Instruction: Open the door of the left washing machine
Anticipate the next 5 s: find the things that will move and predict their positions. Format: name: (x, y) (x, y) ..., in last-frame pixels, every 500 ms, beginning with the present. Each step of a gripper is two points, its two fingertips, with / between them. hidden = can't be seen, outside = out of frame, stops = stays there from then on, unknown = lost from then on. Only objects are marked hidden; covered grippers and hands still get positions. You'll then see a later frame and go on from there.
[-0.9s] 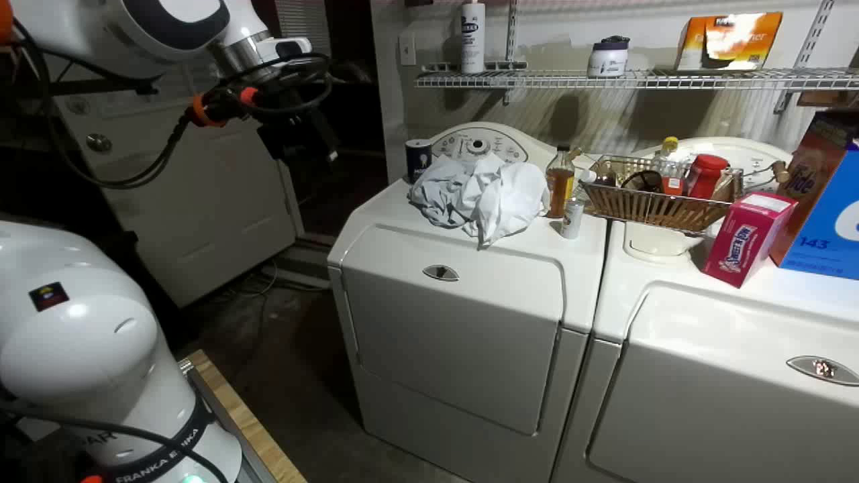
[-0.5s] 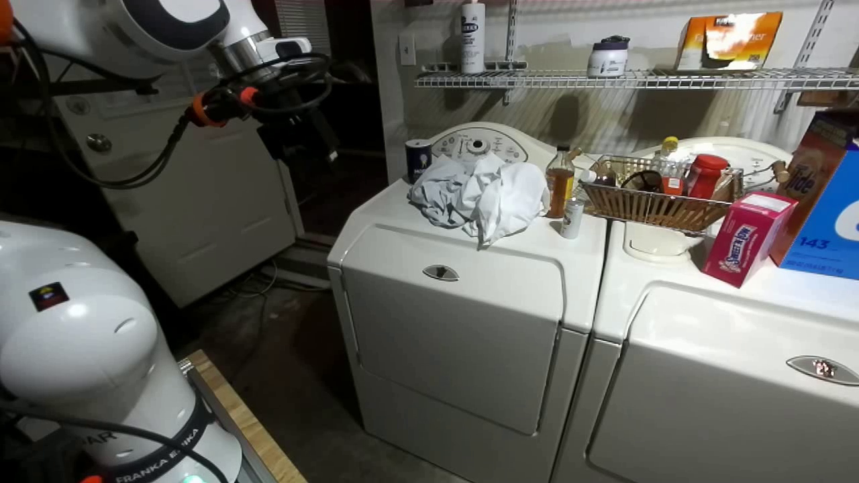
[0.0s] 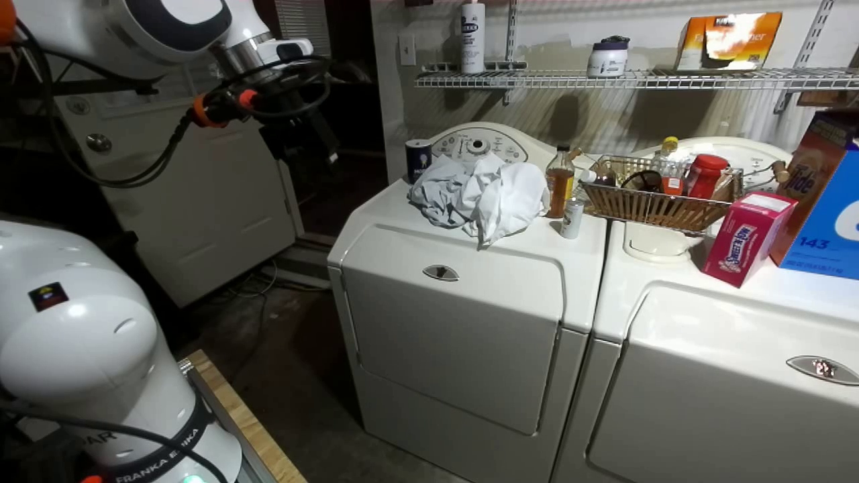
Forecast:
gripper: (338, 174)/(308, 176) (360, 182)/(342, 174) (407, 194)/(401, 180) (442, 222)/(443, 206) (445, 222)/(446, 205) (458, 238)/(460, 219) (467, 258)/(469, 239) (479, 266)/(481, 248) (488, 272)/(490, 254) (495, 276)/(497, 259) (495, 276)/(499, 260)

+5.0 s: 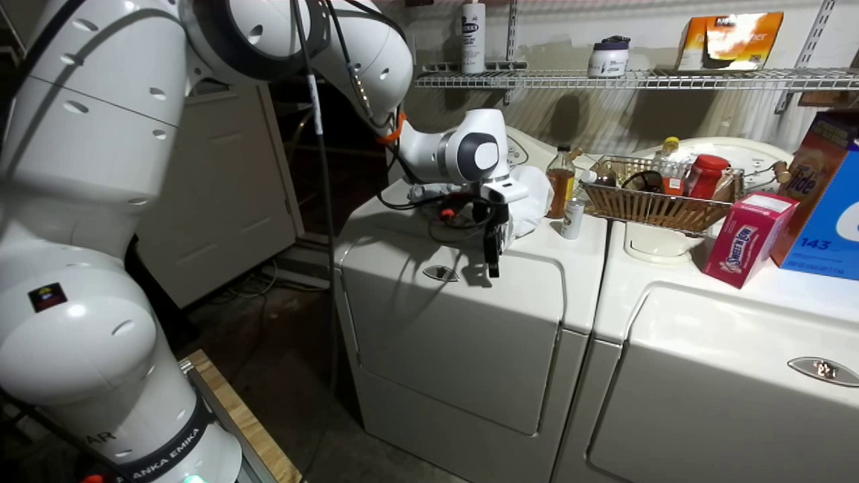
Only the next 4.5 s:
white washing machine door with oval badge: (448, 331) (449, 334) (446, 347) (437, 358) (429, 368) (426, 371) (421, 374) (409, 380) (392, 383) (370, 386)
gripper: (495, 276)/(499, 260) (497, 279)/(501, 263) (499, 304)/(506, 289) (498, 322)/(506, 308) (501, 320)/(506, 308) (516, 315)/(508, 303) (516, 342)/(494, 327) (502, 343)/(477, 327) (508, 318)/(479, 302) (491, 260)/(456, 249)

